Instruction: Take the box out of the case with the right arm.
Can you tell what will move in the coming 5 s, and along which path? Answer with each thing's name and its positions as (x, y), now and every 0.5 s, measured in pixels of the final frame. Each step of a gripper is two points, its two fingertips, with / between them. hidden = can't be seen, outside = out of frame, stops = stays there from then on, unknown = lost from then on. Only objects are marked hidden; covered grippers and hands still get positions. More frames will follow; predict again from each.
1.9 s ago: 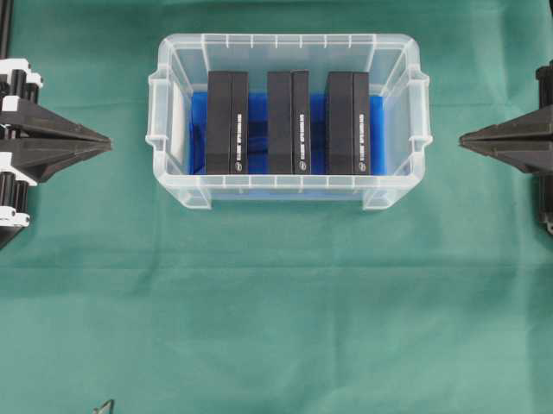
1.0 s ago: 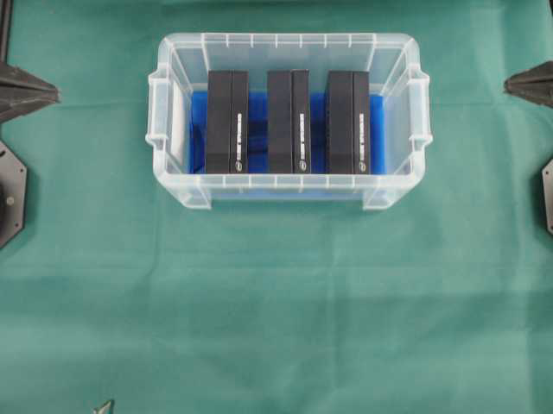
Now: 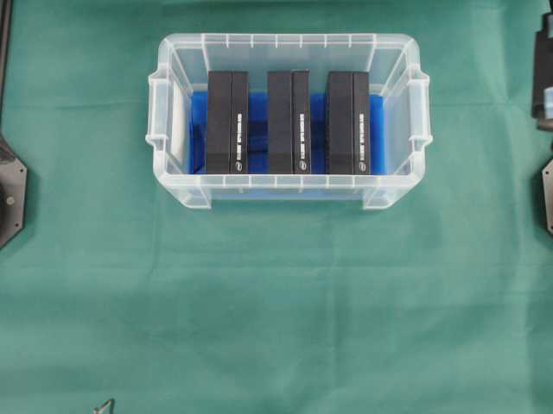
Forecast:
robot's left gripper: (5, 168)/(5, 174) (6, 170)/(5, 176) (10, 170)/(10, 177) (10, 170)/(9, 177) (10, 171)/(10, 177) (10, 170)/(10, 176) (10, 170)/(10, 176) (5, 163)/(5, 169) outside outside outside
robot's right gripper: outside outside outside outside outside (525, 92)/outside (516, 91)/outside (518, 91)/outside (442, 78)/(514, 78) (305, 85)/(376, 81) (250, 97)/(319, 92)

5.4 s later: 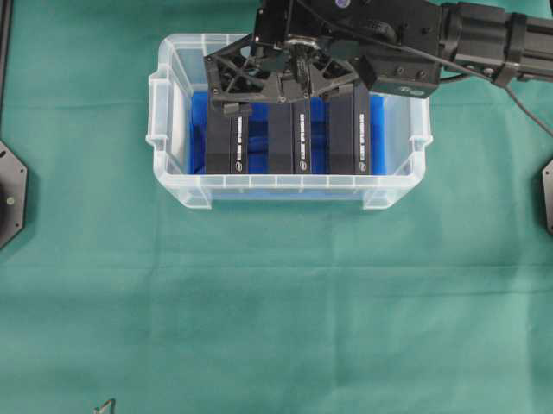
black box: (289, 124) (289, 124) (289, 124) (289, 124) (289, 124) (289, 124) (289, 124) (290, 124) (293, 123) (293, 114) (292, 92)
robot's right gripper: (245, 97)/(313, 93) (245, 96)/(313, 92) (245, 96)/(313, 93) (245, 96)/(313, 93) (255, 107)/(320, 104) (259, 125)/(318, 123) (258, 132)/(316, 133) (268, 133)/(310, 134) (273, 133)/(315, 134) (275, 117)/(320, 118) (271, 82)/(322, 85)

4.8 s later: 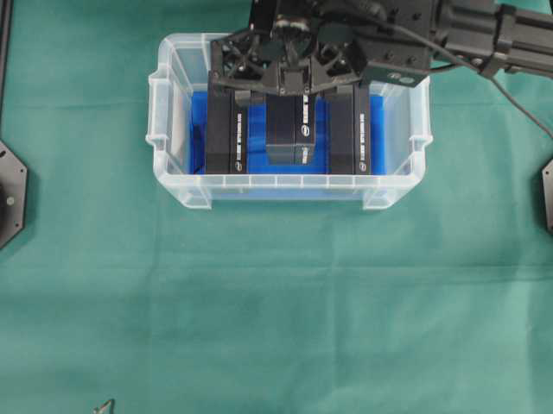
black box: (291, 102) (296, 88) (302, 82) (302, 82) (302, 86) (300, 170) (305, 242) (299, 262) (291, 274) (291, 280) (292, 281)
robot's right gripper: (272, 94)/(321, 96) (280, 70)/(334, 73) (280, 70)/(334, 73) (281, 70)/(335, 74) (281, 74)/(335, 77) (275, 148)/(330, 153) (281, 258)/(339, 261) (278, 253)/(335, 256) (259, 276)/(311, 277) (270, 281)/(315, 281) (276, 280)/(319, 282)

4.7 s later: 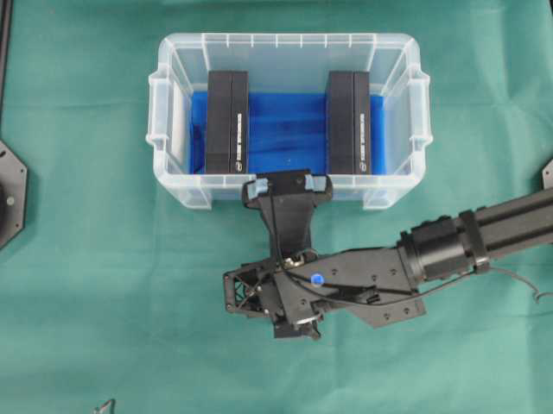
robot's right gripper: (274, 281)/(317, 281) (266, 281)/(323, 283) (263, 280)/(322, 282) (268, 252)/(336, 256) (298, 248)/(365, 250) (420, 238)/(489, 242) (498, 222)/outside (494, 193)/outside (497, 114)/outside (493, 109)/outside (474, 111)/(540, 113)

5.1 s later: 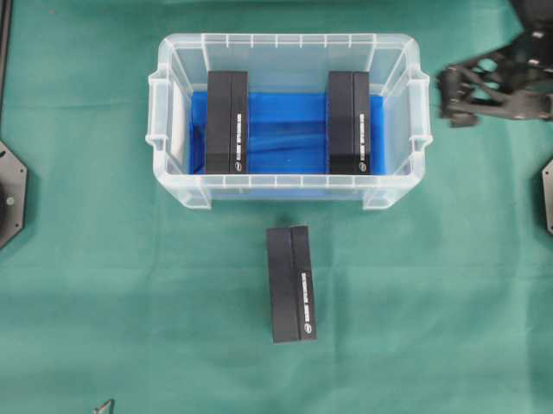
robot's right gripper: (455, 108)/(520, 110) (338, 96)/(403, 96) (224, 109)/(288, 107) (189, 114)/(252, 114) (189, 111)/(252, 112) (191, 110)/(253, 110) (191, 110)/(253, 109) (191, 110)/(253, 109) (191, 110)/(253, 109) (193, 116)/(254, 114) (198, 121)/(256, 117)

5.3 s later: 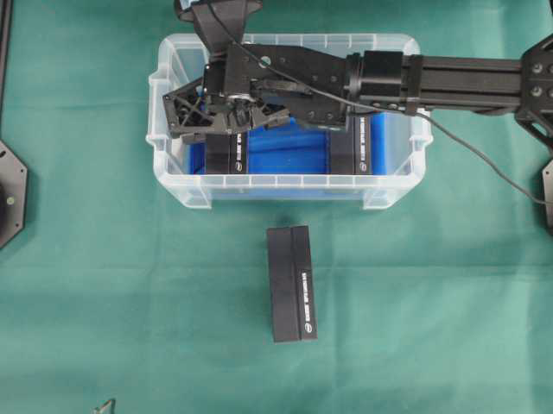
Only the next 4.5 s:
black box: (227, 124) (228, 125) (229, 125) (230, 126) (231, 123) (233, 109) (233, 99) stops
robot's right gripper: (200, 122)/(257, 118) (201, 122)/(257, 119) (207, 130)/(251, 130) (207, 130)/(251, 130) (209, 124)/(254, 124) (203, 94)/(256, 94) (200, 71)/(258, 74) stops

